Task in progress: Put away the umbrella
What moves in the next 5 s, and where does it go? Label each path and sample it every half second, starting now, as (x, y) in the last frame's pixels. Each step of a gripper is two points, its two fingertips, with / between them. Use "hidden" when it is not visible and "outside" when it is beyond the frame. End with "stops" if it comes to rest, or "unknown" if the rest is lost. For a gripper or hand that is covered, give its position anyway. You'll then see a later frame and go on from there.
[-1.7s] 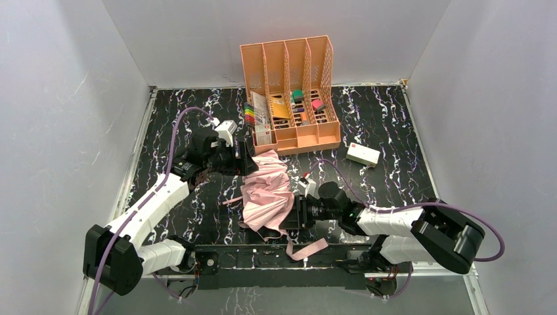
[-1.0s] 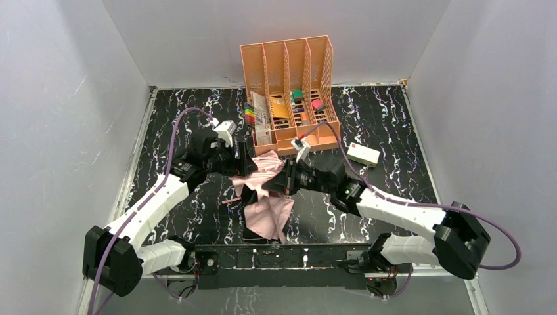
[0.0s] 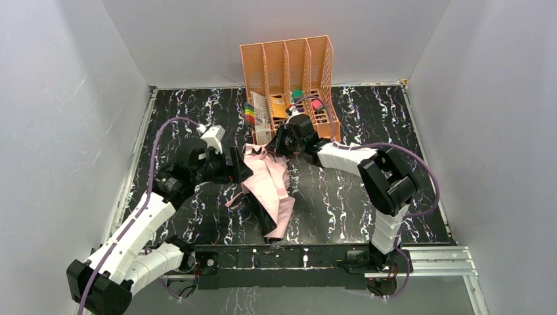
pink and black folding umbrella: (267, 191) (267, 191) (267, 190) (267, 188) (268, 186) (269, 183) (268, 179) stops
robot's left gripper: (235, 171)/(252, 172) (248, 192)/(263, 193) (270, 229)/(288, 235) (253, 226)/(274, 229) (261, 224)/(277, 227) (278, 216)/(278, 216) (277, 169)/(277, 169) (258, 143)/(258, 143) (260, 155)/(260, 155) (259, 159)/(259, 159) (256, 162)/(256, 162)
robot's right gripper: (266, 148)/(266, 148) (267, 146)/(267, 146) (268, 147)/(268, 147) (269, 147)/(269, 147) (268, 147)/(268, 147) (268, 146)/(268, 146) (268, 147)/(268, 147) (271, 148)/(271, 148) (272, 148)/(272, 148) (287, 150)/(300, 147) (280, 199)/(290, 189)

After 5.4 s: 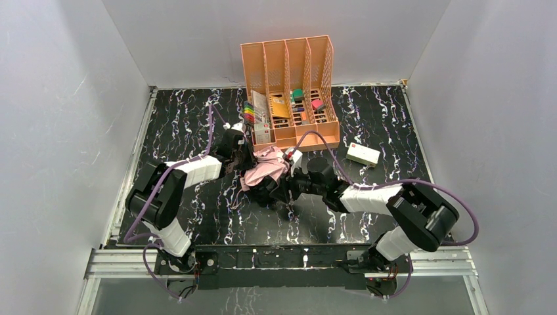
pink and black folding umbrella: (265, 177) (264, 177) (265, 178) (268, 181) (268, 182) (268, 184) (268, 186) (268, 187) (269, 187) (272, 184) (275, 183)
robot's left gripper: (257, 163)/(257, 163) (257, 163)/(257, 163) (256, 164)/(256, 164) (257, 166)/(257, 166) (257, 166)/(257, 166) (258, 166)/(258, 166) (260, 167)/(260, 167) (263, 165)/(263, 165) (259, 158)/(264, 158) (247, 163)/(257, 164) (263, 210)/(281, 215)
robot's right gripper: (270, 193)/(277, 186) (272, 195)/(272, 195) (280, 203)/(280, 203) (290, 212)/(290, 212) (270, 212)/(286, 202) (283, 198)/(293, 192) (266, 157)/(267, 156) (263, 166)/(263, 166) (270, 167)/(270, 167) (278, 165)/(278, 165) (279, 164)/(279, 164)

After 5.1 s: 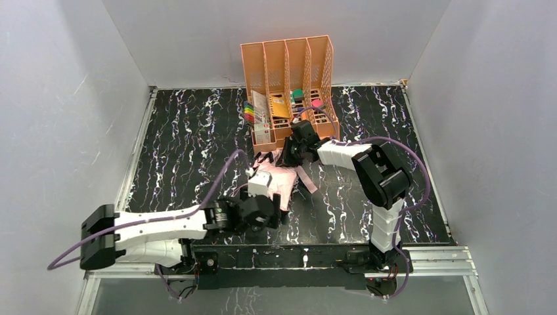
robot's left gripper: (261, 208)/(279, 212) (274, 205)/(294, 206) (273, 205)/(289, 203) (275, 196)/(275, 196) (270, 183)/(270, 183) (264, 194)/(281, 200) (258, 217)/(283, 220) (259, 203)/(284, 201) (270, 200)/(285, 199) (278, 188)/(279, 188) (294, 179)/(294, 179)

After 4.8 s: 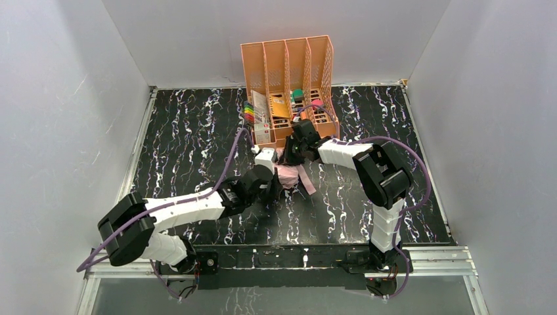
pink and black folding umbrella: (276, 172) (278, 171) (279, 176) (279, 177) (279, 177) (279, 177) (279, 180) (279, 185) stops
robot's left gripper: (282, 186)/(282, 186) (299, 182)/(300, 183) (292, 203)/(294, 206) (270, 199)/(281, 206) (284, 201)/(300, 211) (291, 197)/(292, 197) (289, 221)/(290, 221) (273, 226)/(282, 232) (260, 201)/(276, 208) (255, 158)/(277, 161) (268, 143)/(282, 144)
robot's right gripper: (281, 163)/(281, 163) (283, 162)/(283, 162) (283, 162)/(283, 162) (283, 162)/(283, 162) (283, 162)/(283, 162) (283, 162)/(283, 162) (283, 163)/(283, 163) (285, 161)/(285, 161) (287, 160)/(290, 159) (298, 174)/(305, 172) (304, 187)/(310, 185)

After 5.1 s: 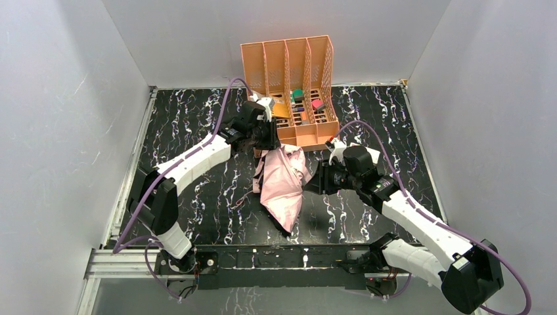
robot's left gripper: (276, 144)/(280, 144) (281, 145)/(282, 145) (296, 217)/(297, 218) (275, 223)/(285, 231) (258, 204)/(274, 210) (257, 164)/(275, 164) (258, 158)/(276, 153) (264, 157)/(278, 148) (270, 155)/(279, 149) (278, 140)/(278, 140) (287, 125)/(287, 125)
robot's right gripper: (304, 186)/(310, 185) (308, 182)/(312, 181) (305, 166)/(309, 165) (286, 194)/(288, 194) (289, 210)/(291, 210) (288, 206)/(288, 206) (285, 201)/(285, 200) stops

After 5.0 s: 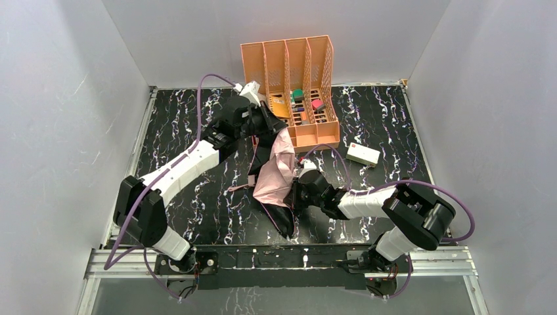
pink and black folding umbrella: (274, 182) (274, 183) (274, 184) (274, 183) (272, 181) (272, 184) (270, 186) (268, 188) stops
robot's left gripper: (285, 124)/(285, 124) (281, 127)/(286, 127) (271, 150)/(285, 152) (279, 152)/(280, 152) (280, 154)/(280, 154) (289, 195)/(289, 195) (294, 201)/(294, 201) (284, 225)/(284, 225) (275, 235)/(281, 237) (272, 238)/(283, 243) (274, 240)/(285, 246)
robot's right gripper: (285, 200)/(285, 200) (285, 200)/(285, 200) (285, 199)/(285, 199) (285, 199)/(285, 199) (280, 191)/(280, 191) (281, 188)/(282, 188) (310, 187)/(316, 188) (309, 190)/(316, 189) (283, 186)/(284, 186) (268, 192)/(268, 192) (271, 206)/(271, 206)

